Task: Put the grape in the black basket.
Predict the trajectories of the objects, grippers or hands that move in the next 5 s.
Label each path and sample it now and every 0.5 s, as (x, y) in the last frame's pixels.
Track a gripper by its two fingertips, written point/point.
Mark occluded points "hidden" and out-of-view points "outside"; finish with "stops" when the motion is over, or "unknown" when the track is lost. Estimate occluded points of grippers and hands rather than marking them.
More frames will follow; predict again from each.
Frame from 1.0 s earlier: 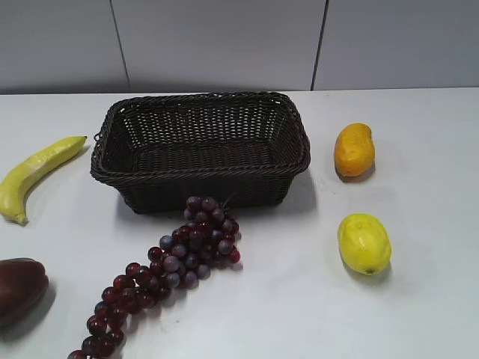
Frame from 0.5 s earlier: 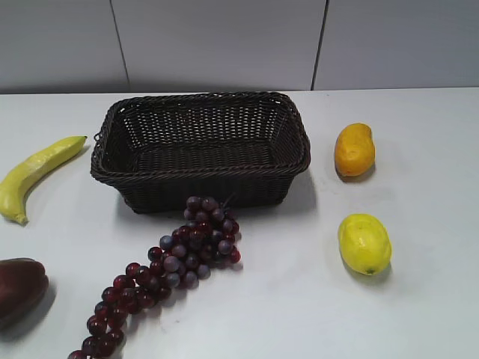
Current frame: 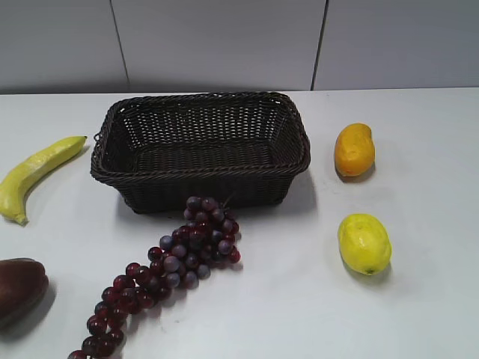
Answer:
bunch of purple grapes: (163, 272) (163, 272) (163, 272) (163, 272) (163, 272) (163, 272) (162, 274) (160, 275) (147, 243) (132, 102) (206, 74)
robot's right gripper: outside outside (315, 166)/(359, 155) (182, 220)/(227, 201) (141, 246)/(188, 227) (147, 264)/(181, 230) (162, 274)/(166, 227) (166, 278)/(168, 257) (148, 232)/(152, 211) (132, 54)/(143, 34) (196, 52)/(207, 37)

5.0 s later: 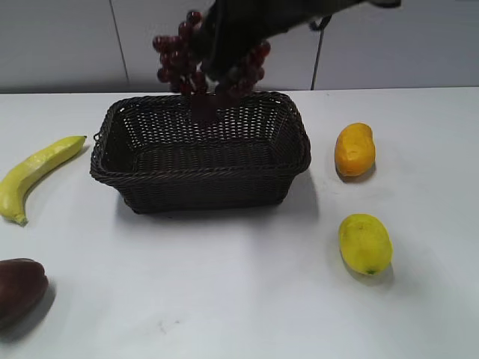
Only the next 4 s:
bunch of purple grapes: (207, 69) (195, 139) (195, 154) stops
robot's right gripper: (196, 41)/(207, 25) (196, 129)/(207, 116) (183, 97)/(210, 67) (224, 92)/(256, 66) (364, 97)/(407, 70) (468, 170)/outside outside outside outside

